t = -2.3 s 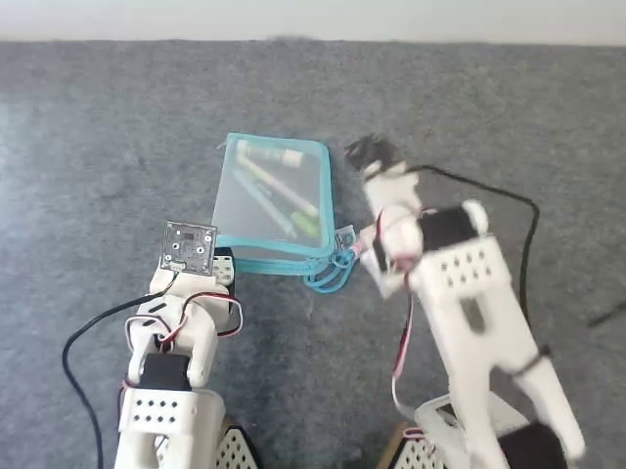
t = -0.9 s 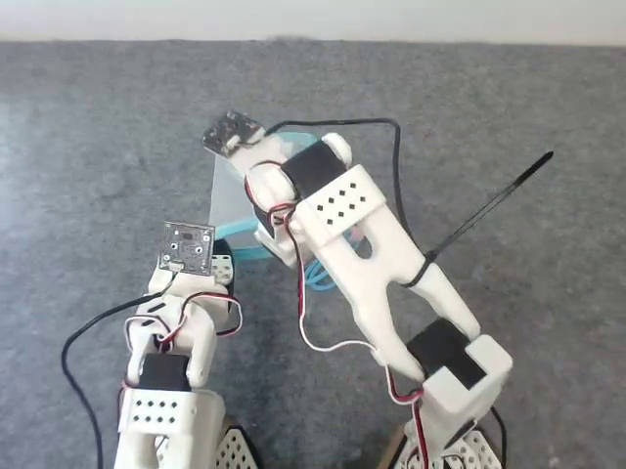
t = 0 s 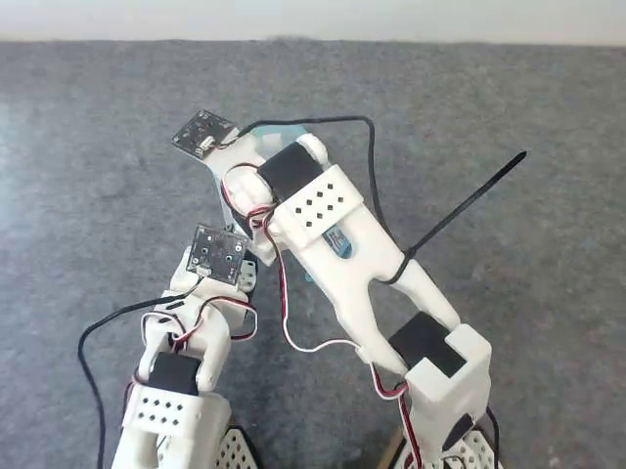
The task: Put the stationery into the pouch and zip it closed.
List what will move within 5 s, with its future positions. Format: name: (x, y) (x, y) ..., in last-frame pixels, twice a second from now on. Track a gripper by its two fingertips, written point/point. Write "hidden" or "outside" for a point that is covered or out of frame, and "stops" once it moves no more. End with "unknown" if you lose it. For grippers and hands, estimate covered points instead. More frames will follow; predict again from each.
right gripper: (241, 202)/(255, 191) (310, 192)/(326, 183) (373, 208)/(390, 201) (350, 268)/(369, 257) (351, 271)/(370, 259) (352, 273)/(372, 261) (352, 273)/(374, 260) (352, 273)/(379, 258) (353, 275)/(388, 255) stops

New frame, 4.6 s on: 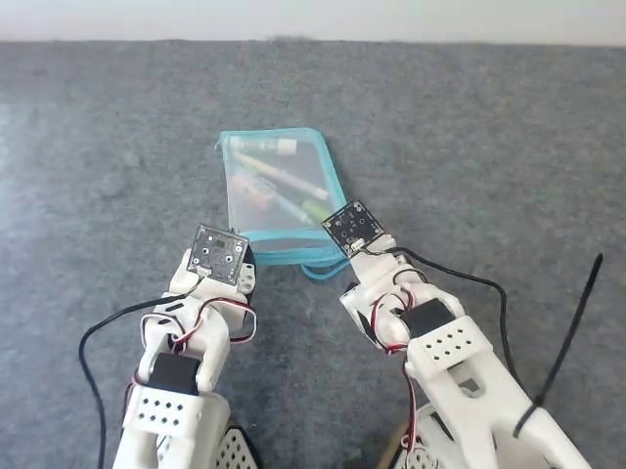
mesh pouch with blue zipper: (287, 196) (287, 196) (287, 196) (287, 196) (287, 196) (287, 196) (290, 197) (304, 199) (328, 211) (346, 226) (338, 227)
pink eraser: (253, 191) (253, 191) (253, 191) (253, 191) (253, 191) (253, 191) (256, 191) (270, 192) (300, 199) (323, 210) (316, 209)
left gripper: (233, 230)/(242, 239) (233, 230)/(242, 239) (233, 230)/(242, 239) (233, 230)/(242, 239) (233, 230)/(242, 239) (233, 230)/(242, 239) (238, 232)/(246, 241) (248, 235)/(256, 244) (253, 236)/(261, 246) (259, 239)/(266, 249) (253, 242)/(260, 250)
right gripper: (353, 276)/(389, 254) (354, 273)/(389, 251) (355, 264)/(385, 245) (354, 252)/(375, 239) (351, 250)/(363, 242) (348, 254)/(356, 247) (342, 251)/(350, 244) (338, 255)/(347, 247) (312, 281)/(324, 271) (301, 311)/(327, 278) (311, 322)/(345, 272)

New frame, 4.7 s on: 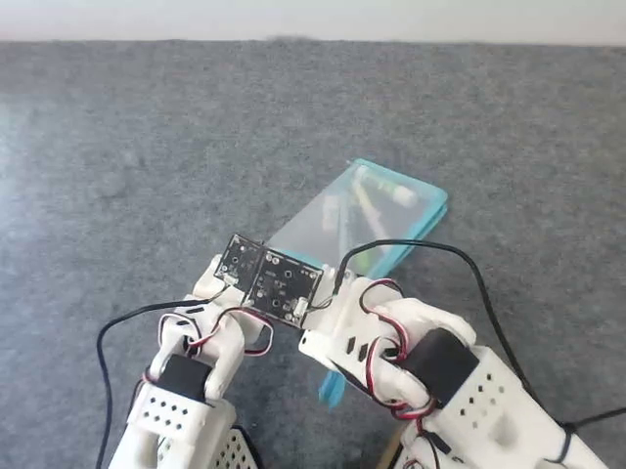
mesh pouch with blue zipper: (350, 232) (330, 224) (309, 217) (301, 214) (297, 212) (297, 210) (297, 209) (300, 204) (305, 196) (309, 183) (311, 171)
pink eraser: (330, 215) (307, 206) (283, 196) (274, 193) (271, 192) (271, 192) (271, 192) (272, 190) (275, 187) (283, 175) (292, 159)
left gripper: (262, 241)/(269, 250) (247, 243)/(255, 250) (232, 244)/(241, 249) (229, 244)/(238, 249) (229, 244)/(238, 248) (229, 243)/(238, 247) (229, 243)/(238, 246) (231, 241)/(241, 244) (235, 238)/(246, 241) (210, 221)/(246, 225) (242, 234)/(277, 247)
right gripper: (305, 321)/(339, 275) (315, 323)/(348, 271) (325, 324)/(357, 267) (325, 309)/(361, 252) (321, 301)/(357, 246) (314, 301)/(347, 247) (306, 287)/(341, 233) (308, 268)/(336, 227) (316, 246)/(331, 227) (322, 227)/(330, 220) (318, 206)/(326, 198)

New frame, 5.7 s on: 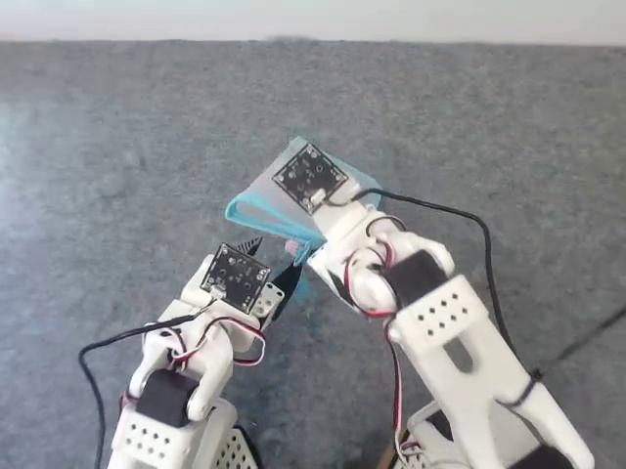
mesh pouch with blue zipper: (305, 200) (296, 213) (302, 208) (316, 202) (327, 199) (336, 194) (342, 185) (350, 180) (363, 177) (370, 180) (372, 183)
pink eraser: (286, 186) (277, 196) (285, 192) (299, 185) (307, 184) (312, 179) (316, 171) (323, 167) (336, 164) (343, 167) (345, 168)
left gripper: (262, 236)/(304, 257) (261, 246)/(291, 269) (259, 243)/(271, 252) (246, 236)/(257, 244) (216, 233)/(226, 240) (196, 233)/(204, 237) (198, 233)/(206, 237) (202, 232)/(217, 236) (205, 229)/(237, 235) stops
right gripper: (313, 244)/(321, 236) (307, 263)/(315, 255) (317, 259)/(325, 251) (332, 254)/(339, 246) (342, 252)/(350, 244) (351, 246)/(359, 239) (360, 236)/(368, 229) (370, 232)/(378, 225) (384, 231)/(392, 225) (388, 237)/(397, 231) (385, 243)/(394, 236)

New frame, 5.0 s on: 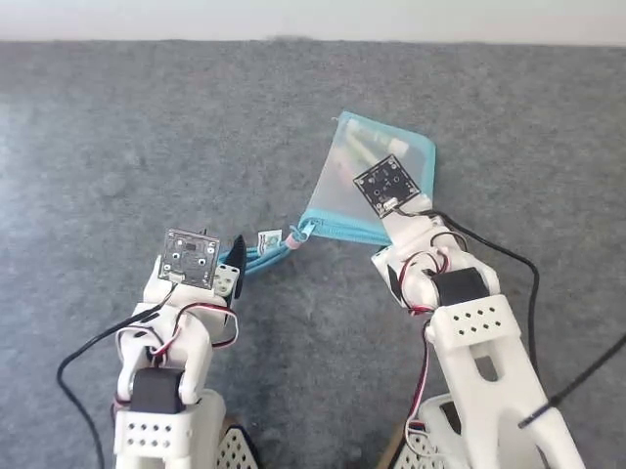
mesh pouch with blue zipper: (372, 183) (374, 187) (379, 199) (370, 204) (361, 208) (360, 205) (370, 201) (374, 209) (377, 216) (380, 222) (380, 222)
pink eraser: (345, 168) (345, 170) (350, 186) (346, 186) (344, 187) (343, 184) (347, 184) (349, 192) (351, 200) (353, 207) (353, 207)
right gripper: (385, 243)/(394, 236) (387, 248)/(397, 240) (391, 254)/(441, 224) (376, 267)/(439, 225) (364, 278)/(421, 234) (365, 273)/(424, 227) (375, 271)/(437, 228) (381, 274)/(443, 234) (388, 278)/(449, 240) (401, 281)/(457, 250) (430, 290)/(461, 278)

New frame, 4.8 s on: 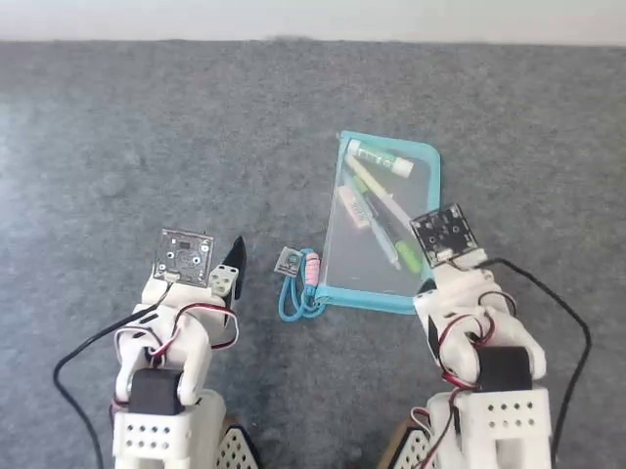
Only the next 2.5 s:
left gripper: (205, 231)/(241, 235) (226, 229)/(262, 234) (259, 255)/(294, 265) (260, 291)/(291, 304) (260, 298)/(291, 312) (260, 298)/(291, 312)
right gripper: (424, 280)/(466, 264) (438, 305)/(454, 300) (437, 307)/(449, 303) stops

